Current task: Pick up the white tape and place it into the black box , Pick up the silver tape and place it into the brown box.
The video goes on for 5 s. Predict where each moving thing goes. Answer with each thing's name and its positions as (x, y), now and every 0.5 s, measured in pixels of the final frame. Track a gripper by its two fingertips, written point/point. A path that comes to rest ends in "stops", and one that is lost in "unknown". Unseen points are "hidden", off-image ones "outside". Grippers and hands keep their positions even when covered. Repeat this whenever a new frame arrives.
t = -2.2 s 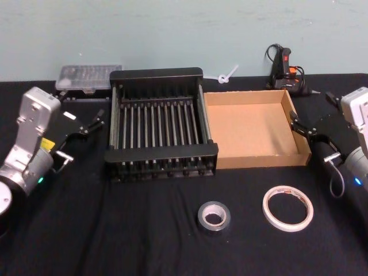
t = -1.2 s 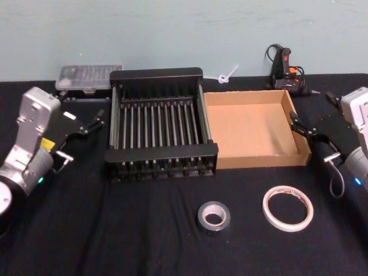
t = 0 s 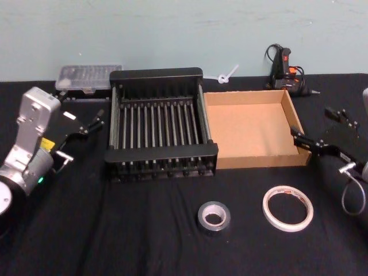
robot's right gripper: (292, 128)/(324, 111) (288, 155)/(317, 137) (282, 182)/(309, 165) (279, 197)/(304, 180) (276, 205)/(301, 187) stops

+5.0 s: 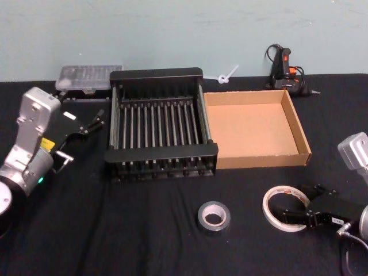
white tape roll: (288, 209) (288, 209) (288, 209) (287, 209) (287, 209) (282, 215) (280, 213) (280, 207) (272, 191) (252, 160) (233, 130)
robot's right gripper: (277, 207)/(301, 189) (277, 207)/(301, 189) (277, 209)/(301, 191) (277, 208)/(301, 191) (279, 206)/(299, 192) (285, 202)/(293, 196) (289, 201)/(292, 199) (289, 199)/(292, 197) (287, 168)/(290, 166) (269, 128)/(272, 126) (246, 108)/(249, 106)

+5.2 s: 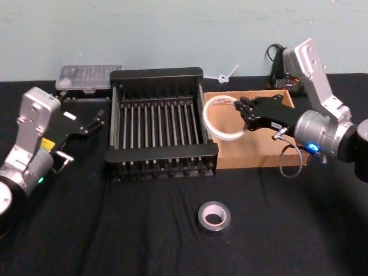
white tape roll: (225, 118) (213, 117) (200, 117) (191, 121) (195, 129) stops
robot's right gripper: (236, 103)/(240, 101) (212, 100)/(215, 97) (200, 99)/(203, 97) (199, 100)/(204, 96) (192, 104)/(209, 91) (189, 107)/(214, 88) (202, 107)/(228, 87) (228, 142)/(251, 118) (224, 193)/(243, 166) (215, 208)/(232, 180) (211, 215)/(228, 187)

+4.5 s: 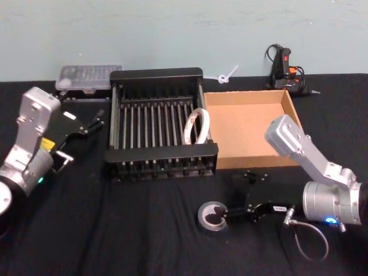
silver tape roll: (214, 218) (214, 218) (214, 218) (214, 219) (215, 218) (216, 217) (219, 214) (223, 201) (238, 158) (254, 132) (257, 130)
robot's right gripper: (215, 208)/(232, 180) (211, 215)/(228, 187) (210, 216)/(227, 188) (210, 216)/(227, 189) (211, 214)/(225, 190) (215, 208)/(222, 196) (218, 204)/(221, 199) (221, 192)/(224, 187) (242, 144)/(246, 140) (259, 118)/(264, 115) (266, 116)/(271, 114)

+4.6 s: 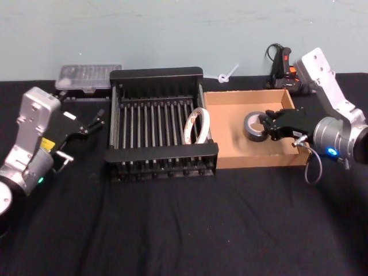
silver tape roll: (257, 126) (257, 131) (258, 135) (258, 138) stops
robot's right gripper: (261, 117)/(266, 114) (266, 116)/(271, 114) (261, 118)/(272, 112) (255, 122)/(278, 109) (253, 123)/(280, 108) (266, 98)/(297, 81) (288, 116)/(322, 102) (291, 117)/(325, 104) stops

